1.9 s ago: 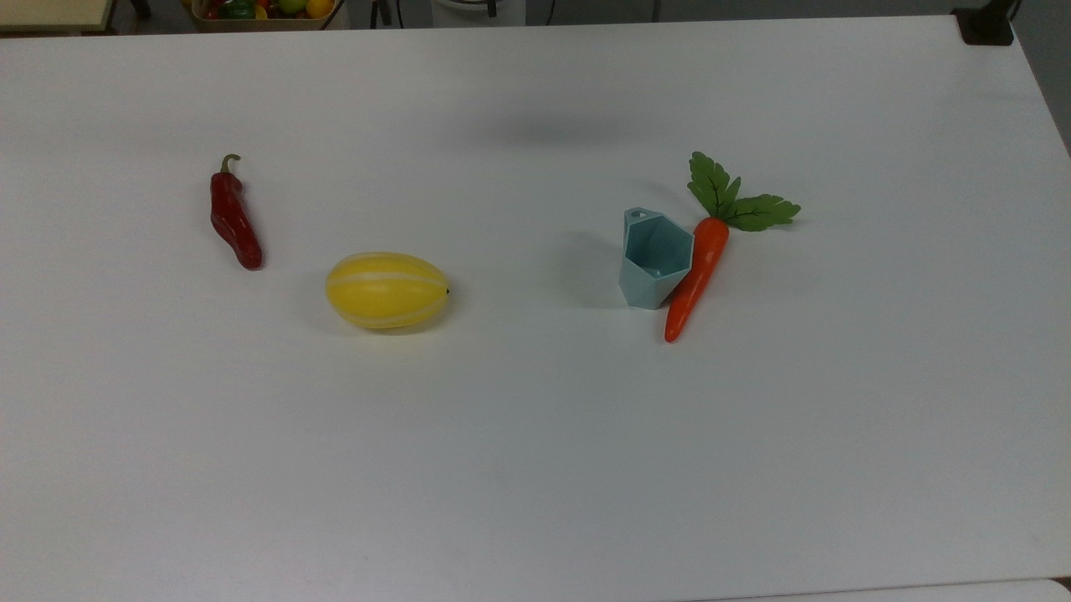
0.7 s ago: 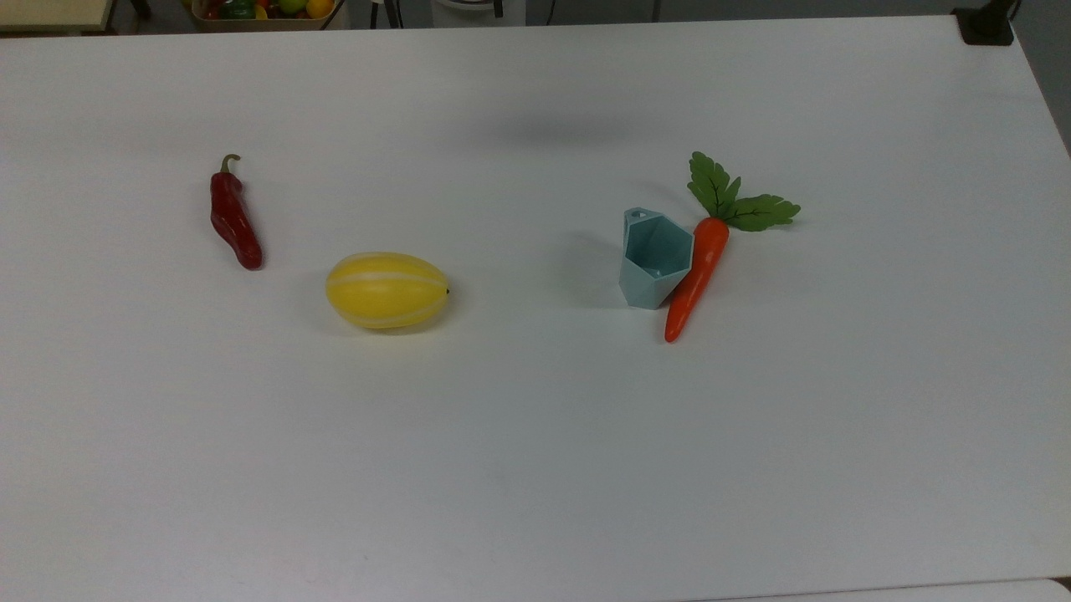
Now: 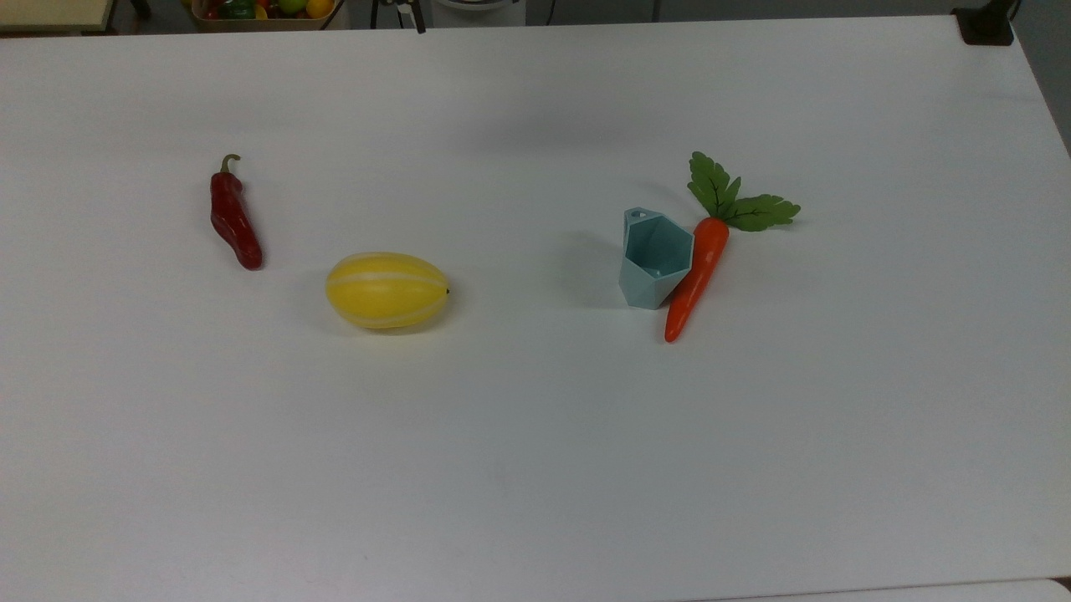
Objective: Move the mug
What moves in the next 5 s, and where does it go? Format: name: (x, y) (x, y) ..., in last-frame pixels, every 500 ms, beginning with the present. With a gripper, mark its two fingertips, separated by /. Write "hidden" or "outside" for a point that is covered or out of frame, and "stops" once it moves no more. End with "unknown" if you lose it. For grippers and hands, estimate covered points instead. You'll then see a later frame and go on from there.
gripper: (421, 28)/(506, 0) (483, 50)/(565, 23) (541, 113)/(622, 89) (571, 174)/(648, 154) (590, 211)/(661, 190) (605, 222)/(663, 202) (612, 232)/(655, 216) (614, 238)/(648, 226) (621, 239)/(639, 232) stops

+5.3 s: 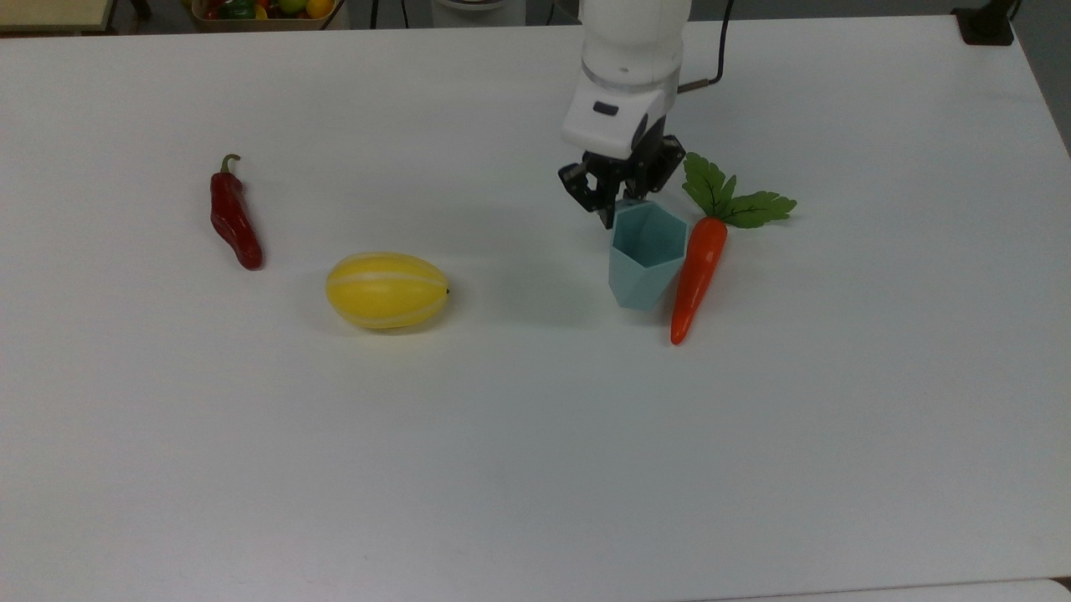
light blue hexagonal mug: (646, 252) (581, 149) (506, 88) (464, 87) (455, 115) (460, 140) stops
gripper: (612, 225)/(630, 220) (554, 124)/(574, 120) (478, 44)/(498, 41) (429, 43)/(447, 39) (433, 85)/(449, 81) (439, 111)/(455, 106) (432, 115)/(469, 105) (417, 113)/(483, 99) (408, 62)/(485, 55) outside outside

